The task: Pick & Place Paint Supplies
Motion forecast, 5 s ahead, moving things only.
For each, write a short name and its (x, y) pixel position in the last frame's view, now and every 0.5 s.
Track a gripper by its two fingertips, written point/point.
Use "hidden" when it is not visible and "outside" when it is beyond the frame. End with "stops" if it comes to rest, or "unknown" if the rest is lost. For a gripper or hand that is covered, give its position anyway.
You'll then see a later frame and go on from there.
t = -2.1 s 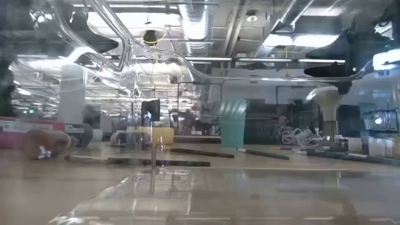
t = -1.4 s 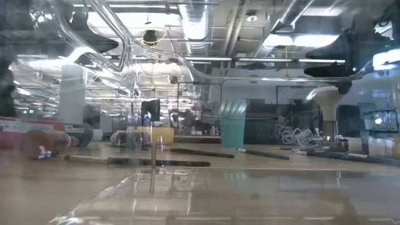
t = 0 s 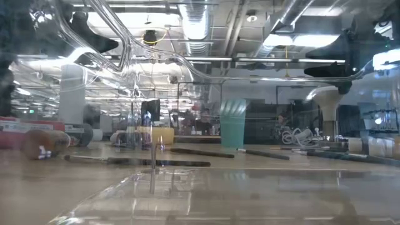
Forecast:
robot's left gripper: (119, 46)/(119, 46) (119, 46)/(119, 46) (119, 46)/(119, 46) (119, 44)/(119, 44) (106, 18)/(106, 18) outside outside outside outside outside outside
robot's right gripper: (304, 63)/(304, 77) (304, 63)/(304, 77) (304, 63)/(304, 77) (304, 63)/(304, 77) (304, 63)/(304, 77) (304, 63)/(304, 77) (304, 62)/(304, 77) (309, 33)/(306, 52) (336, 1)/(327, 21) (340, 2)/(331, 22) outside/(328, 19)

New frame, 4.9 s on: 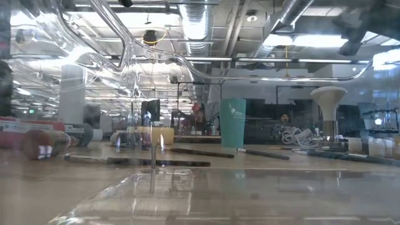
robot's right gripper: outside/(330, 20) outside/(319, 18) outside/(289, 18) (271, 1)/(272, 20) outside/(266, 10) outside/(265, 5) outside outside outside outside outside

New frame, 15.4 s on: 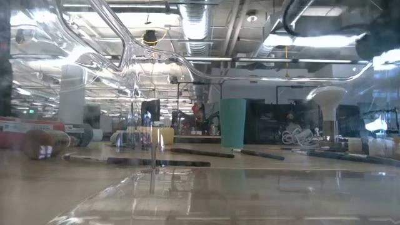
brown paint bottle with white cap: hidden hidden hidden hidden (224, 25) (225, 50) (226, 66) (227, 82) (229, 95) (233, 96) (235, 101)
clear plastic bin: (209, 119) (209, 119) (209, 119) (209, 119) (209, 119) (210, 119) (215, 119) (220, 119) (225, 119) (229, 119) (232, 119)
robot's right gripper: outside (383, 10)/(384, 27) outside outside (228, 36)/(235, 59) (223, 53)/(231, 72) (217, 83)/(226, 95) (213, 94)/(222, 102) (226, 102)/(234, 108) (226, 102)/(235, 109) (237, 103)/(246, 110)

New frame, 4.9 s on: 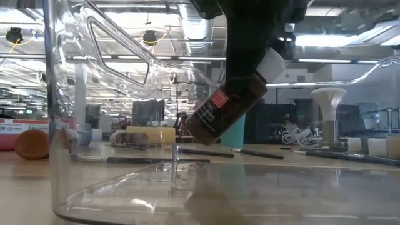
brown paint bottle with white cap: (236, 97) (235, 111) (234, 125) (234, 139) (231, 150) (228, 150) (231, 149) (239, 148) stops
clear plastic bin: (233, 119) (231, 119) (229, 119) (227, 119) (222, 119) (224, 119) stops
robot's right gripper: (232, 104)/(242, 110) (267, 164)/(275, 163) (255, 166)/(266, 164) (232, 160)/(242, 159) (198, 122)/(220, 131) (203, 74)/(208, 80) (233, 143)/(233, 143) (223, 157)/(223, 157) (190, 140)/(190, 140) (249, 96)/(249, 96) (289, 121)/(289, 121)

